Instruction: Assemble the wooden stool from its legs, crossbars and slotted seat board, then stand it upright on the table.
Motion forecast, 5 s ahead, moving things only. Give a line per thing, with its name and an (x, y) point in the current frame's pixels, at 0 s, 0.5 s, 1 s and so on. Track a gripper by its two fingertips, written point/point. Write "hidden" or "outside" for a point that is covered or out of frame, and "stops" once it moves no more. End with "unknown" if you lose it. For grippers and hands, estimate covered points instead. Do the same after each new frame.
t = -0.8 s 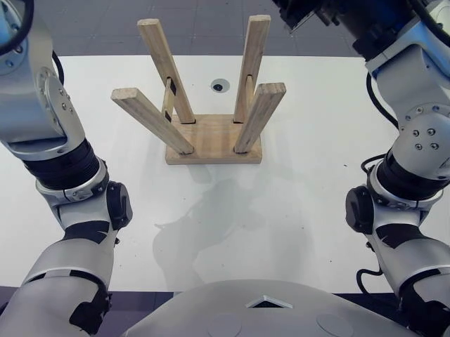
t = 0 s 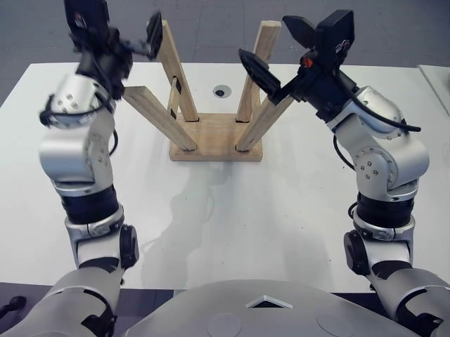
wooden stool: (214, 105) (214, 104) (214, 104) (214, 105) (215, 113) (223, 125) (230, 137) stops
left gripper: (159, 11)/(98, 6) outside (119, 95)/(96, 63) (168, 138)/(153, 107) (173, 134)/(171, 117) (157, 92)/(157, 98) (142, 50)/(144, 79) (152, 88)/(152, 101) (169, 145)/(166, 133) (185, 201)/(180, 165) (191, 192)/(185, 168)
right gripper: (239, 49)/(283, 18) (291, 1)/(333, 0) (295, 111)/(309, 80) (260, 128)/(271, 98) (261, 125)/(262, 108) (286, 86)/(287, 90) (311, 48)/(311, 72) (305, 83)/(308, 94) (293, 137)/(298, 125) (280, 190)/(288, 157) (269, 182)/(275, 160)

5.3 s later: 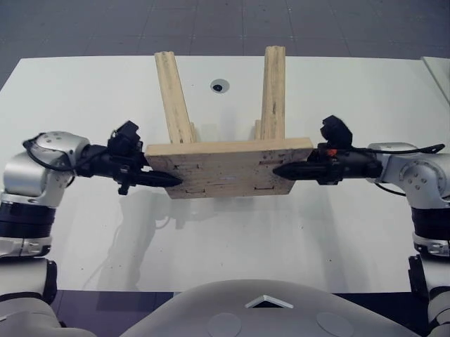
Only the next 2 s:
wooden stool: (226, 138) (227, 62) (228, 53) stops
left gripper: (182, 182)/(176, 169) (179, 51)/(176, 67) (142, 0)/(165, 46) (120, 38)/(76, 65) (179, 85)/(131, 81)
right gripper: (272, 171)/(277, 161) (280, 29)/(282, 48) (307, 19)/(297, 52) (316, 41)/(354, 66) (284, 101)/(329, 98)

